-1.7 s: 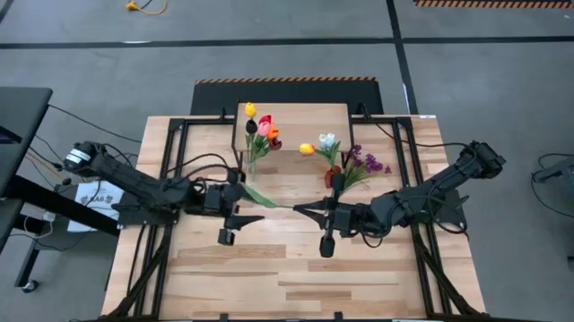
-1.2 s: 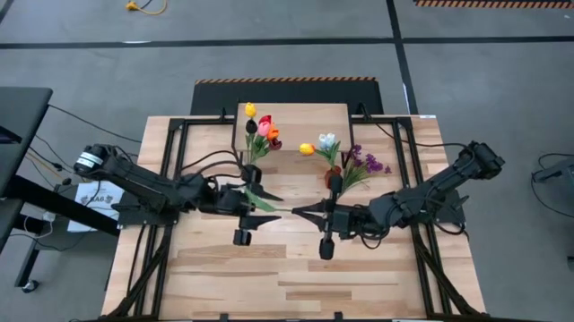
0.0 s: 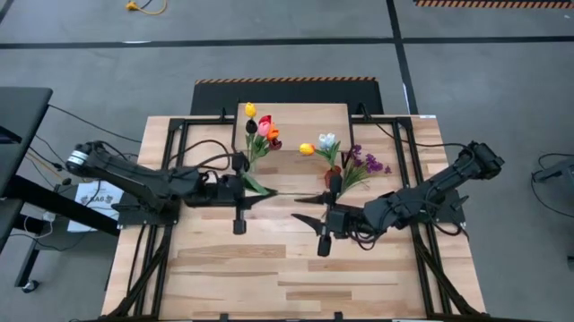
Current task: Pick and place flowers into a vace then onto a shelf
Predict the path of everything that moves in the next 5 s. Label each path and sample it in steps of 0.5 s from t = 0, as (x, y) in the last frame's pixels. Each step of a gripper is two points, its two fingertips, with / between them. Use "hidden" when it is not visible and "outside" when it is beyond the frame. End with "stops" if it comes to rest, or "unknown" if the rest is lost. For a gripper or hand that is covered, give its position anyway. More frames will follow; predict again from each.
black tulip: (261, 189) (224, 160) (211, 152) (214, 145) (224, 140) (230, 142) (243, 146) (231, 144) stops
robot's left gripper: (277, 192)/(277, 192) (240, 160)/(240, 161) (222, 154)/(222, 154) (226, 147)/(226, 147) (234, 144)/(234, 144) (236, 144)/(237, 147) (233, 144)/(237, 155) (224, 150)/(228, 161) (219, 158)/(221, 170) (225, 168)/(226, 180) (226, 173)/(226, 186)
robot's right gripper: (292, 214)/(294, 203) (293, 220)/(296, 201) (293, 220)/(296, 201) (293, 220)/(296, 201) (294, 220)/(296, 202) (294, 221)/(296, 202) (294, 220)/(297, 202) (298, 221)/(301, 203) (329, 226)/(332, 210) (356, 205)/(360, 191) (352, 195)/(354, 183)

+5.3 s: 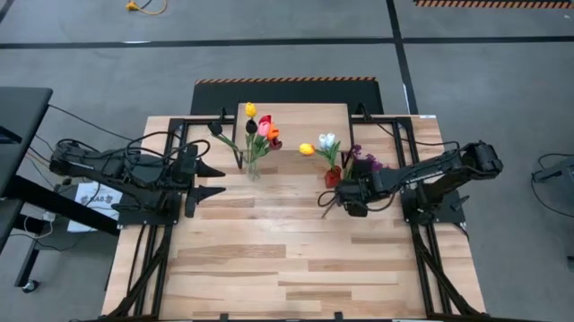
purple flower bunch: (357, 175) (357, 175) (357, 177) (360, 184) (353, 208) (321, 221) (298, 226) (289, 220) (286, 217) (284, 221) (280, 227)
robot's left gripper: (225, 175)/(226, 188) (225, 177)/(225, 190) (225, 177)/(225, 190) (225, 177)/(225, 190) (226, 179)/(226, 191) (242, 194)/(242, 207) (267, 202)/(265, 216) (275, 212)/(271, 227) (285, 213)/(281, 228) (284, 219)/(281, 229) (282, 227)/(282, 227)
robot's right gripper: (351, 192)/(352, 180) (351, 191)/(350, 180) (353, 190)/(353, 181) (355, 192)/(355, 192) (349, 219)/(349, 218) (323, 234)/(323, 234) (303, 234)/(303, 234) (294, 229)/(294, 229) (288, 229)/(288, 229) stops

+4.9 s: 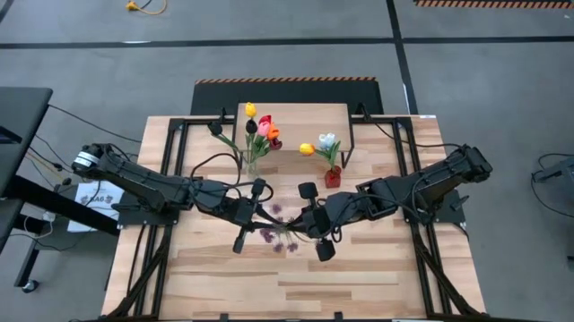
purple flower bunch: (281, 230) (276, 215) (265, 187) (257, 173) (256, 186) (252, 193) (253, 191) (254, 190) stops
robot's left gripper: (282, 226)/(282, 227) (278, 222)/(278, 222) (263, 189)/(263, 189) (258, 185)/(258, 185) (254, 207)/(254, 207) (250, 210)/(250, 210) (250, 208)/(250, 208) (251, 211)/(251, 211) (252, 214)/(252, 214) stops
robot's right gripper: (286, 229)/(286, 228) (289, 233)/(286, 223) (289, 237)/(285, 220) (288, 234)/(287, 219) (289, 235)/(287, 220) (286, 240)/(284, 225) (269, 241)/(269, 228) (255, 238)/(257, 227) (255, 232)/(258, 221) (252, 228)/(254, 218) (251, 224)/(253, 217)

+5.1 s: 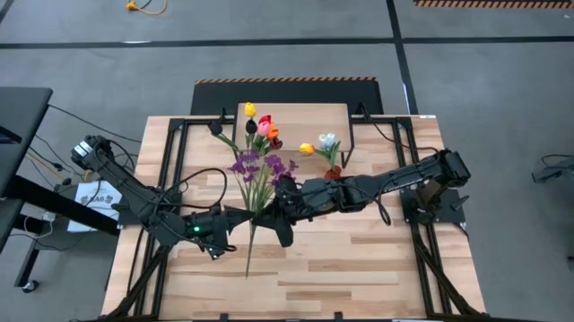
purple flower bunch: (258, 192) (258, 192) (258, 191) (257, 190) (303, 157) (346, 143) (388, 130) (383, 137) (369, 142) (359, 145) (352, 151)
robot's left gripper: (255, 215)/(255, 215) (256, 221)/(255, 221) (254, 220)/(253, 220) (238, 229)/(238, 230) (229, 223)/(232, 233) (214, 198)/(222, 215) (191, 167)/(195, 185) (195, 177)/(199, 195) stops
robot's right gripper: (251, 222)/(252, 217) (252, 222)/(253, 222) (252, 222)/(252, 222) (253, 223)/(253, 223) (283, 188)/(283, 188) (353, 140)/(353, 140) (379, 132)/(379, 132) (360, 152)/(360, 152) (351, 155)/(351, 155) (348, 157)/(349, 157) (343, 163)/(347, 159)

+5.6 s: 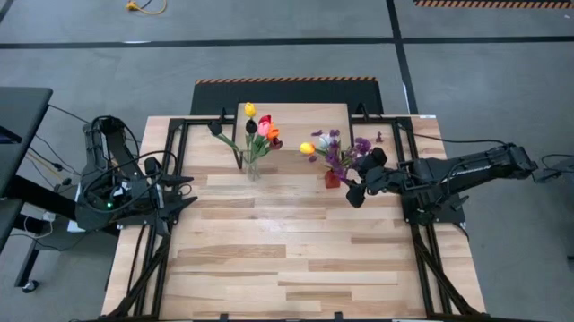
robot's right gripper: (340, 178)/(348, 166) (353, 178)/(360, 165) (369, 180)/(375, 166) (379, 187)/(387, 176) (355, 210)/(360, 202) (338, 200)/(348, 192) (325, 194)/(339, 185) (324, 194)/(340, 182) (338, 193)/(356, 182) (346, 199)/(360, 186) (333, 194)/(350, 182)

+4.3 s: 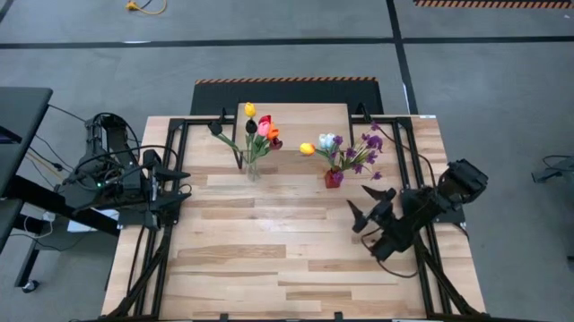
robot's right gripper: (347, 199)/(361, 185) (336, 201)/(352, 188) (332, 186)/(350, 176) (332, 183)/(350, 174) (330, 184)/(349, 175) (330, 182)/(349, 174) (331, 182)/(350, 174) (331, 194)/(346, 185) (329, 206)/(342, 195) (355, 210)/(365, 195) (378, 267)/(372, 247)

